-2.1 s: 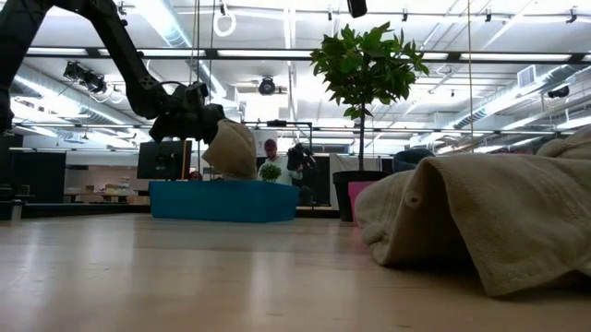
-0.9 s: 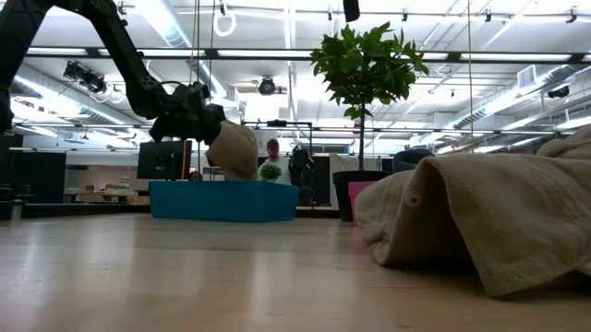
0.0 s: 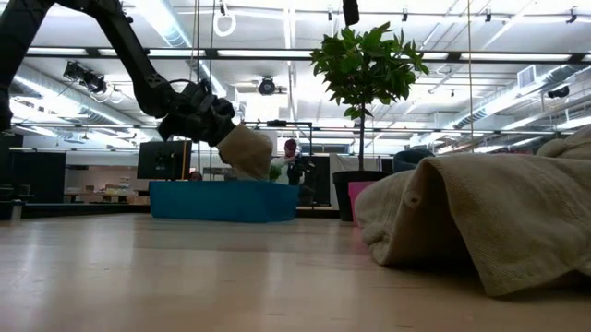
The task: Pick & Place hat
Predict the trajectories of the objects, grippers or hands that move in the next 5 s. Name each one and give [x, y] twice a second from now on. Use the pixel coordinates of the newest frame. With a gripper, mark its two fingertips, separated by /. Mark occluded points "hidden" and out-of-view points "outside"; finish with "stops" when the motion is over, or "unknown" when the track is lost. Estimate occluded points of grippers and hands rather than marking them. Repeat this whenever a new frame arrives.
beige baseball cap: [245, 154] [256, 154] [249, 156] [242, 158] [233, 162] [218, 172] [216, 171] stops
robot's left gripper: [255, 137]/[255, 137] [263, 140]/[263, 140] [263, 145]/[263, 145] [262, 149]/[262, 144] [251, 158]/[254, 138] [245, 156]/[250, 135] [235, 158]/[241, 145] [224, 147]/[228, 144] [234, 131]/[237, 128] [217, 100]/[220, 96] [211, 128]/[211, 128]

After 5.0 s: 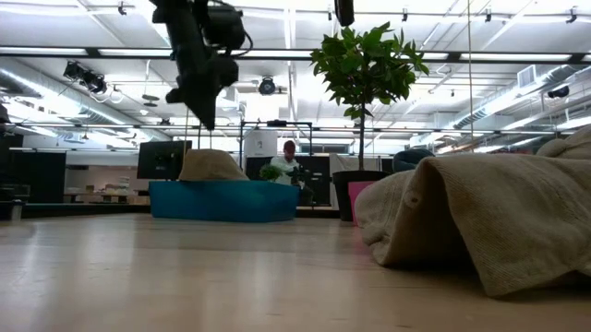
beige baseball cap: [574, 155] [574, 155] [574, 155] [574, 155] [574, 155] [574, 155] [574, 155] [575, 155] [578, 153] [571, 147] [560, 145]
beige baseball cap: [494, 221] [494, 221] [494, 221] [494, 221] [494, 221] [494, 221] [494, 221] [494, 221] [493, 221] [484, 221] [465, 221]
robot's left gripper: [211, 128]/[211, 128] [203, 157]/[203, 157] [216, 152]/[216, 152] [219, 152]/[219, 152] [235, 109]/[236, 109] [253, 70]/[253, 70] [246, 41]/[246, 41] outside outside outside outside

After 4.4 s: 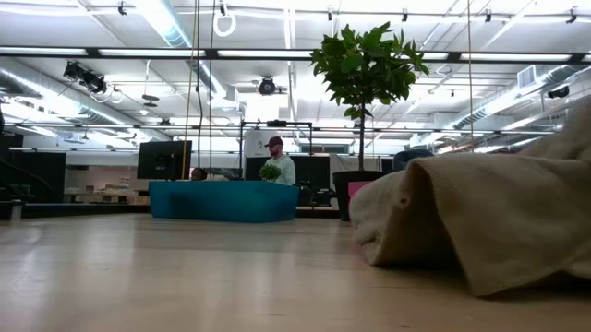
beige baseball cap: [573, 148] [562, 145] [552, 143] [536, 141] [517, 138] [517, 138] [517, 138] [517, 138] [514, 136] [500, 126] [450, 43]
beige baseball cap: [488, 221] [469, 221] [450, 221] [396, 223] [332, 226] [332, 226] [332, 226] [332, 226] [325, 227] [287, 230] [281, 231]

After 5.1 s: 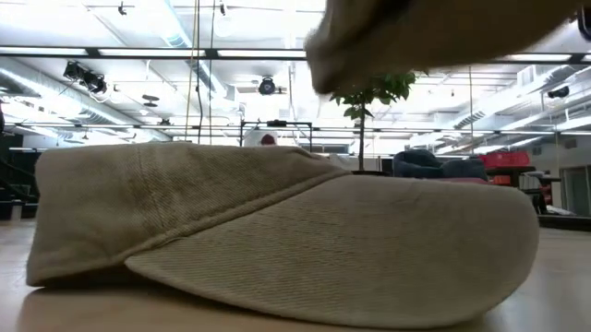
beige baseball cap: [439, 23] hidden hidden hidden hidden hidden hidden hidden hidden hidden [302, 21]

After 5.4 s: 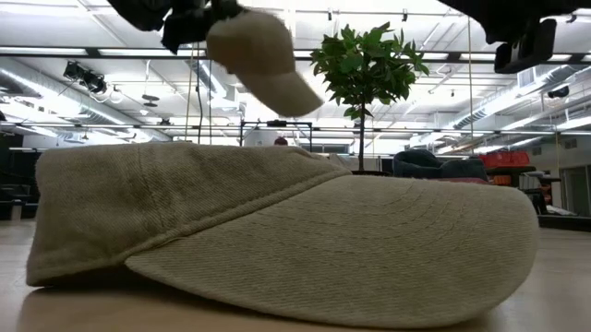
beige baseball cap: [262, 60] [231, 98] [221, 126] [228, 139] [228, 150] hidden hidden hidden hidden hidden hidden
robot's left gripper: [264, 12]/[264, 11] [235, 62]/[235, 62] [234, 82]/[234, 82] [245, 101]/[245, 100] [241, 120]/[242, 120] [226, 150]/[226, 150] [215, 162]/[216, 161] [207, 169]/[211, 165] [193, 174]/[209, 157] [217, 129]/[227, 101] [243, 99]/[248, 58]
robot's right gripper: outside outside/[409, 9] outside/[373, 16] outside/[361, 27] outside/[359, 31] outside/[358, 33] outside/[358, 33] outside/[358, 33] outside/[358, 31] outside/[359, 32] outside/[407, 26]

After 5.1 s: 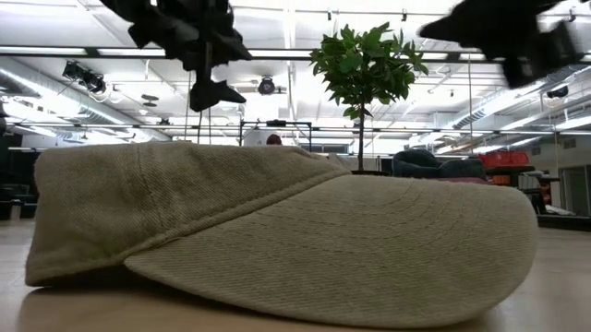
beige baseball cap: [282, 231] [282, 231] [282, 231] [241, 226] [189, 209] [189, 113] hidden hidden hidden hidden hidden
robot's left gripper: [244, 99]/[250, 57] [247, 86]/[254, 38] [260, 47]/outside [263, 35]/outside [261, 30]/outside [250, 6]/outside outside outside outside outside outside
robot's right gripper: outside/[419, 26] outside/[494, 44] [445, 117]/[508, 202] [395, 137]/[430, 192] [377, 145]/[379, 149] [382, 8]/[382, 9] outside outside outside outside outside

